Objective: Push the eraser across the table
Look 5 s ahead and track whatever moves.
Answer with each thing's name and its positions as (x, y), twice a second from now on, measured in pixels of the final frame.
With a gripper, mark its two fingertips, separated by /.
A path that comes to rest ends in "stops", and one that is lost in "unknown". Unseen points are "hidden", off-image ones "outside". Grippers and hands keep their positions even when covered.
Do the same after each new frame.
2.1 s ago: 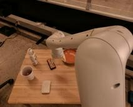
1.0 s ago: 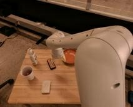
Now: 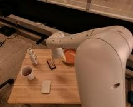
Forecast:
black eraser with orange label: (51, 64) (51, 64) (51, 64) (51, 64) hidden hidden hidden hidden hidden (53, 70) (53, 73)
robot's right gripper: (52, 63)/(64, 61) (52, 63)/(64, 61) (50, 62)/(62, 60) (44, 58)/(55, 56) (44, 57)/(54, 55) (45, 57)/(55, 55) (48, 58)/(57, 56) (49, 59)/(59, 57) (52, 62)/(61, 59) (54, 64)/(64, 62) (55, 67)/(65, 66)

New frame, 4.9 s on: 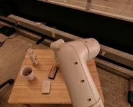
black eraser with orange label: (53, 72) (53, 73) (53, 73) (53, 73) (53, 73) (53, 73) (53, 73) (53, 73) (53, 73) (55, 73) (56, 73)
robot's right gripper: (55, 67)/(65, 65) (54, 67)/(64, 65) (50, 66)/(61, 64) (50, 70)/(61, 68) (51, 73)/(62, 71) (50, 73)/(61, 70) (49, 72)/(60, 70) (48, 73)/(58, 70) (49, 74)/(59, 71) (52, 74)/(63, 71) (54, 74)/(64, 72)

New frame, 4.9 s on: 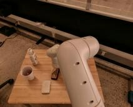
black eraser with orange label: (55, 73) (57, 73) (58, 73) (59, 73) (63, 72) (65, 72) (65, 72) (65, 72) (65, 72) (65, 73) (65, 77)
robot's right gripper: (53, 74)/(64, 72) (55, 74)/(66, 72) (55, 74)/(66, 72) (55, 74)/(66, 71) (59, 74)/(69, 72) (54, 72)/(65, 70) (54, 70)/(64, 69) (52, 67)/(62, 66) (51, 66)/(62, 65) (53, 68)/(63, 67) (54, 71)/(65, 70)

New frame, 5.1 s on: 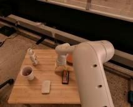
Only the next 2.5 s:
black eraser with orange label: (65, 77) (66, 81) (66, 85) (65, 88) (65, 89) (65, 89)
robot's right gripper: (54, 71)/(65, 70) (55, 75)/(66, 74) (56, 78)/(67, 77) (56, 80)/(67, 80) (57, 78)/(68, 78) (56, 70)/(67, 69)

